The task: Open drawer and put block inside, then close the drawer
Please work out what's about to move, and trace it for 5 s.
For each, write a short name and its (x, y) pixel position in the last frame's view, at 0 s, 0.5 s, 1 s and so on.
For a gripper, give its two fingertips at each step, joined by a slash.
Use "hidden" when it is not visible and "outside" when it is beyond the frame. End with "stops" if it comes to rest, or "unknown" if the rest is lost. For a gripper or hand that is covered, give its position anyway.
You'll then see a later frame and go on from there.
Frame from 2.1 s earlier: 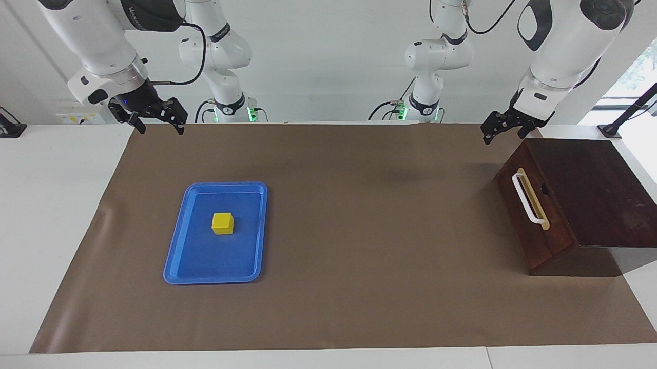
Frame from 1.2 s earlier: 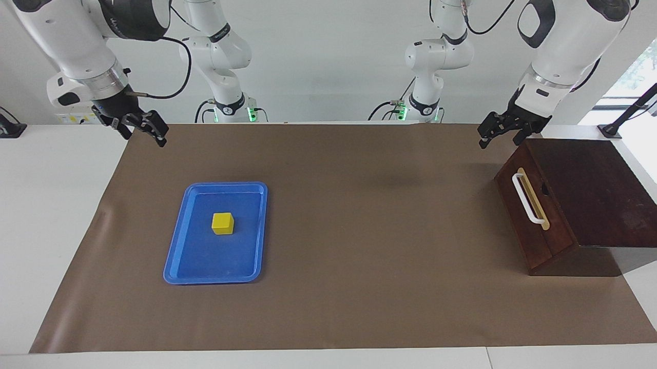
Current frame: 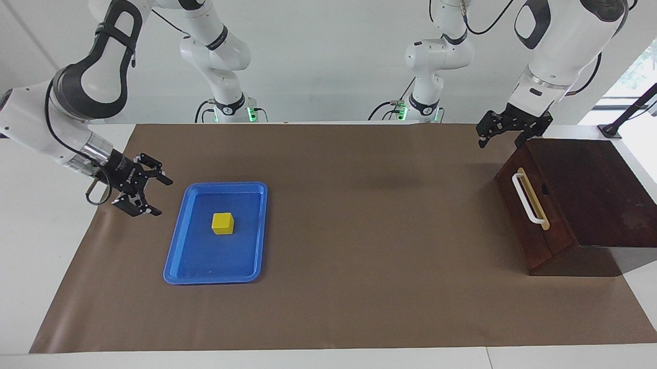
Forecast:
robot's left gripper: (484, 145)/(517, 145) (487, 145)/(520, 144) (483, 143)/(516, 142) (483, 142)/(516, 141) (488, 170)/(522, 167) (496, 205)/(531, 203) (509, 208)/(544, 205) (503, 208)/(537, 205) (490, 211)/(524, 208) (493, 212)/(527, 208) (503, 213)/(537, 208)
robot's right gripper: (171, 185)/(161, 213) (188, 193)/(182, 220) (198, 206)/(197, 231) (208, 207)/(207, 232) (214, 210)/(213, 234) (215, 213)/(213, 237) (218, 215)/(215, 239) (221, 216)/(219, 239) (222, 218)/(221, 237) (222, 221)/(221, 235) (218, 224)/(217, 238)

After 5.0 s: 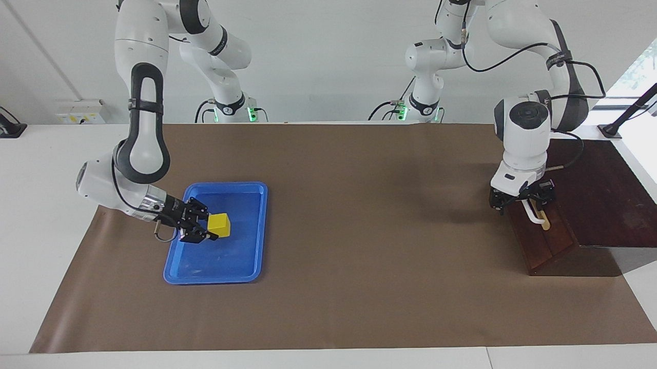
yellow block: (219, 225) (255, 224) (322, 209) (351, 201) (356, 202) stops
wooden drawer with white handle: (560, 206) (556, 206) (543, 205) (534, 204) (528, 203) stops
robot's left gripper: (503, 213)/(537, 208) (495, 218)/(528, 213) (471, 221)/(503, 216) (460, 220)/(492, 216) (455, 219)/(487, 215) (462, 209)/(495, 202) (434, 209)/(452, 187) (411, 213)/(406, 185) (369, 214)/(366, 187) (366, 213)/(362, 185) (365, 209)/(363, 193)
robot's right gripper: (218, 224)/(217, 238) (254, 221)/(253, 238) (320, 206)/(320, 223) (345, 196)/(347, 212) (351, 198)/(353, 215) stops

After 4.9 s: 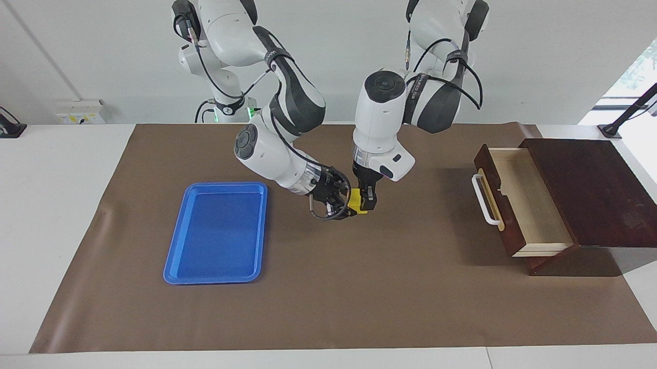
yellow block: (358, 201) (360, 201) (419, 194) (498, 189) (527, 196) (527, 201) (519, 200) (518, 201) (518, 201) (518, 201) (532, 202)
robot's left gripper: (365, 209)/(363, 193) (366, 209)/(364, 193) (405, 205)/(402, 188) (514, 195)/(507, 178) (534, 206)/(529, 191) (538, 211)/(533, 196) (526, 209)/(523, 194) (530, 209)/(525, 186) (531, 205)/(519, 180) (483, 207)/(479, 181) (511, 209)/(504, 184)
robot's right gripper: (352, 197)/(354, 214) (351, 196)/(353, 216) (324, 195)/(323, 225) (253, 174)/(261, 200) (197, 142)/(223, 153) (151, 134)/(184, 137) (152, 133)/(185, 136) (148, 136)/(183, 138) stops

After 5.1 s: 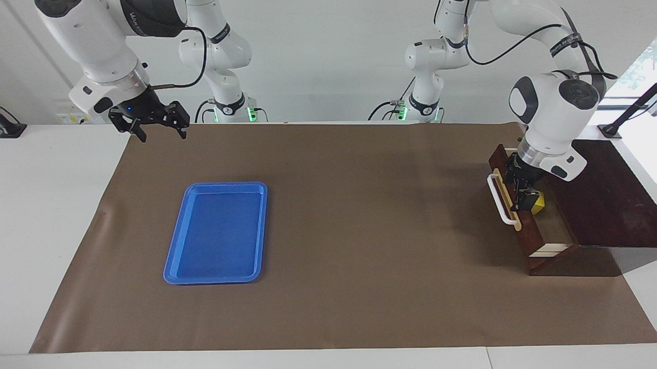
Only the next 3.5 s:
wooden drawer with white handle: (542, 204) (560, 206) stops
robot's left gripper: (515, 209)/(507, 184) (544, 207)/(535, 182) (546, 194)/(546, 169) (507, 164)/(533, 150) (495, 152)/(526, 146) (497, 147)/(529, 143) (495, 139)/(528, 137) (495, 139)/(529, 137)

